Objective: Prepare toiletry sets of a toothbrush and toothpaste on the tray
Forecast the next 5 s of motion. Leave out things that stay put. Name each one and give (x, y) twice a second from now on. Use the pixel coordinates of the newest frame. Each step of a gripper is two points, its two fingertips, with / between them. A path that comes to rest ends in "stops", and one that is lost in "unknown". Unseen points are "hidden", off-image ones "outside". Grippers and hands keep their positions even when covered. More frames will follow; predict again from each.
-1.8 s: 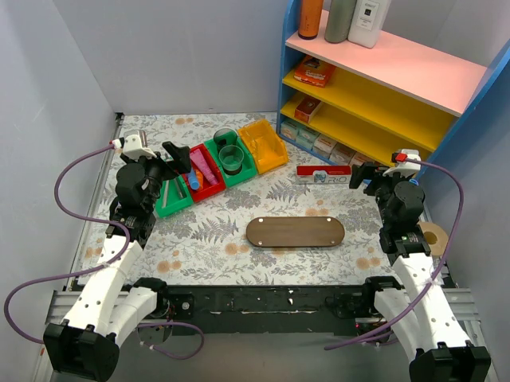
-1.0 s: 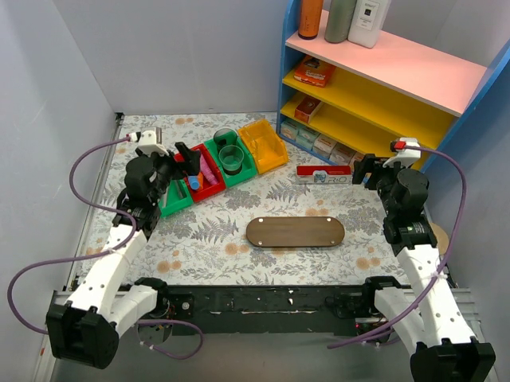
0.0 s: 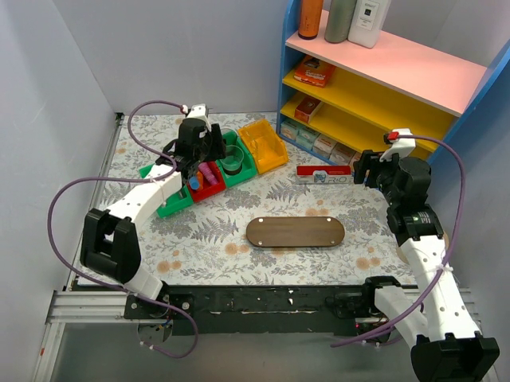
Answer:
clear cup with brown band: (231, 160) (231, 160) (231, 160) (231, 160) (230, 161) (229, 162) (229, 162) (232, 162) (238, 164) (253, 175) (260, 185)
robot's left gripper: (211, 149)/(224, 147) (216, 159)/(225, 157) (217, 157)/(222, 156) (219, 156)/(221, 156) (219, 156)/(221, 156) (217, 155)/(219, 154) (216, 156)/(218, 156) (219, 152)/(220, 152) (225, 155)/(226, 155) (247, 168)/(248, 169) (251, 174)/(253, 175)
robot's right gripper: (355, 162)/(377, 160) (354, 162)/(374, 161) (353, 164)/(372, 162) (353, 164)/(372, 162) (353, 164)/(372, 162) (353, 164)/(372, 162) (353, 165)/(372, 163) (353, 164)/(372, 162) (342, 159)/(359, 156) (280, 167)/(294, 160) (265, 175)/(278, 170)

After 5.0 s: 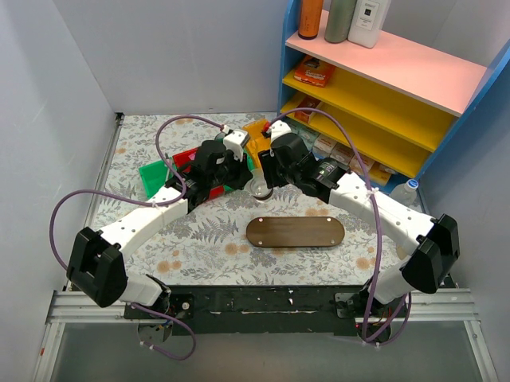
clear cup with brown band: (260, 185) (262, 189) (262, 189) (269, 191) (274, 196) (273, 210) (268, 217) (263, 220) (260, 222) stops
robot's left gripper: (251, 174)/(253, 175) (255, 178)/(256, 178) (255, 178)/(256, 178) (255, 177)/(256, 178) (237, 152)/(263, 162) (215, 145)/(244, 149) stops
robot's right gripper: (265, 176)/(279, 170) (269, 177)/(278, 173) (271, 178)/(276, 176) (274, 180)/(274, 180) (287, 184)/(287, 184) (280, 197)/(280, 197) (277, 203)/(277, 203) (272, 209)/(272, 209) (267, 212)/(267, 212) stops

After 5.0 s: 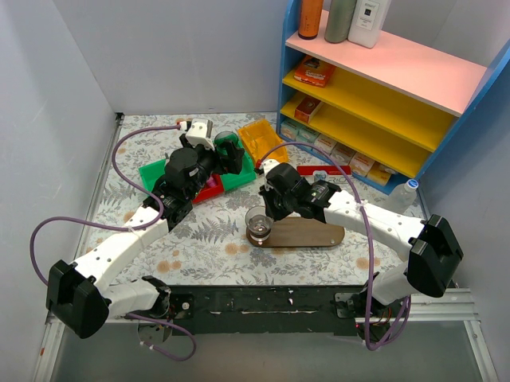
robot's left gripper: (214, 144)/(243, 148) (214, 145)/(243, 148) (215, 145)/(244, 148) (220, 152)/(248, 154) (197, 149)/(224, 144) (199, 149)/(226, 144) (200, 148)/(227, 144) (202, 148)/(228, 144) (240, 142)/(262, 138) (249, 147)/(263, 140) (251, 144)/(264, 138)
robot's right gripper: (267, 212)/(267, 212) (265, 213)/(270, 210) (260, 215)/(274, 207) (264, 202)/(280, 194) (291, 191)/(307, 186) (274, 156)/(288, 149) (258, 141)/(269, 134) (256, 147)/(266, 141) (281, 141)/(292, 135) (315, 162)/(328, 156) (322, 175)/(335, 169)

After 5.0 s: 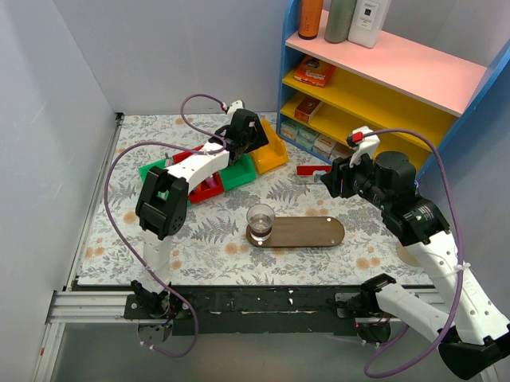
clear rectangular toothbrush holder: (262, 144) (262, 144) (262, 144) (264, 144) (265, 144) (266, 144) (267, 141) (265, 131) (266, 127) (270, 138) (273, 154)
robot's left gripper: (250, 144)/(264, 138) (251, 144)/(263, 139) (252, 144)/(262, 139) (254, 142)/(262, 138) (255, 141)/(260, 138) (256, 141)/(258, 140) (256, 140)/(258, 139) (255, 132)/(257, 131) (257, 131)/(259, 130) (262, 136)/(265, 136) (258, 158)/(260, 158)
robot's right gripper: (321, 176)/(335, 170) (322, 180)/(336, 174) (322, 183)/(335, 178) (321, 188)/(334, 183) (321, 190)/(334, 185) (322, 192)/(335, 187) (323, 195)/(336, 190) (324, 196)/(336, 191) (322, 191)/(340, 185) (317, 178)/(337, 172) (306, 176)/(324, 173)

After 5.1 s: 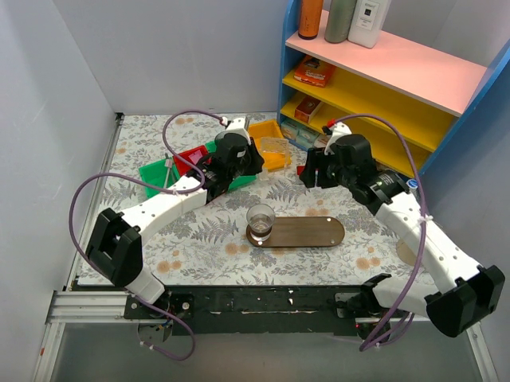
clear rectangular toothbrush holder: (274, 157) (274, 166) (281, 173) (283, 175) (287, 176) (291, 175) (300, 174) (309, 179) (303, 189) (303, 190) (302, 193)
robot's left gripper: (260, 160)/(263, 160) (261, 169)/(263, 169) (268, 174)/(271, 175) (270, 178)/(272, 178) (273, 180)/(275, 181) (271, 177)/(286, 181) (265, 175)/(292, 184) (262, 167)/(286, 172) (275, 177)/(291, 180) (285, 183)/(290, 184) (288, 186)/(291, 186)
robot's right gripper: (300, 176)/(318, 173) (287, 170)/(303, 169) (289, 171)/(302, 171) (292, 173)/(300, 173) (297, 174)/(299, 174) (298, 172)/(298, 172) (317, 166)/(317, 166) (324, 176)/(324, 176) (318, 178)/(318, 178) (317, 181)/(317, 181) (318, 183)/(318, 183)

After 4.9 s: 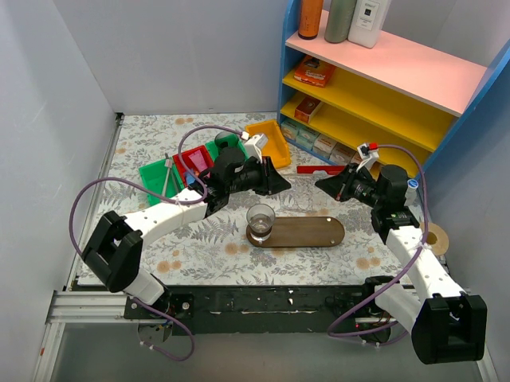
clear rectangular toothbrush holder: (303, 192) (300, 196) (298, 200) (296, 204) (296, 204) (296, 203) (299, 197) (307, 197) (307, 210) (303, 218) (302, 222)
robot's left gripper: (288, 184)/(290, 185) (289, 191)/(291, 191) (290, 193)/(290, 193) (291, 193)/(292, 193) (291, 193)/(292, 193) (291, 193)/(292, 193) (286, 193)/(295, 194) (274, 172)/(294, 181) (247, 151)/(273, 160) stops
robot's right gripper: (318, 181)/(318, 181) (323, 188)/(330, 189) (329, 189)/(340, 192) (306, 199)/(318, 201) (303, 197)/(313, 199) (305, 198)/(307, 198) (311, 192)/(313, 192) (324, 187)/(326, 188) (322, 206)/(325, 206) (317, 215)/(320, 216) (315, 215)/(317, 215)

